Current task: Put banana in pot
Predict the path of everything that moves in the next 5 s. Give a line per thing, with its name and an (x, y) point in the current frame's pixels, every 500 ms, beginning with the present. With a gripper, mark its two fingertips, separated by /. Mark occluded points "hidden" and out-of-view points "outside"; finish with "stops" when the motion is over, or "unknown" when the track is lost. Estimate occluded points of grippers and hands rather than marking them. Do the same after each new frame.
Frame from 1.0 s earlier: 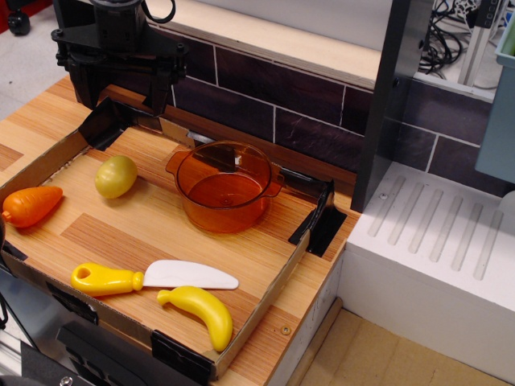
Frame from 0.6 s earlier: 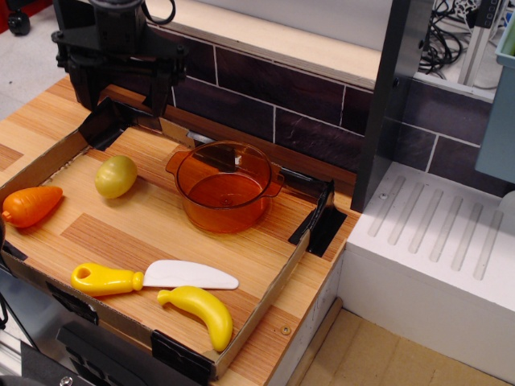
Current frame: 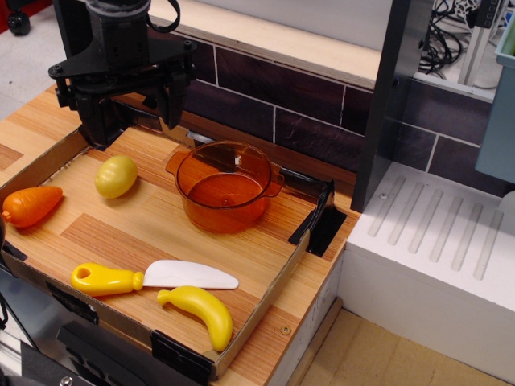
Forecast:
yellow toy banana: (204, 310) (204, 310) (204, 310) (204, 310) (204, 310) (202, 292) (209, 198) (219, 162) (225, 166) (230, 184) (230, 185)
black robot gripper: (98, 145)/(172, 128) (146, 220)/(218, 190) (183, 294)/(253, 260) (193, 334)/(256, 300) (198, 338)/(250, 311) (201, 323)/(233, 303) (214, 223)/(241, 201) (223, 180)/(247, 159) (224, 179)/(249, 158) (206, 159)/(245, 127) (159, 92)/(206, 56)

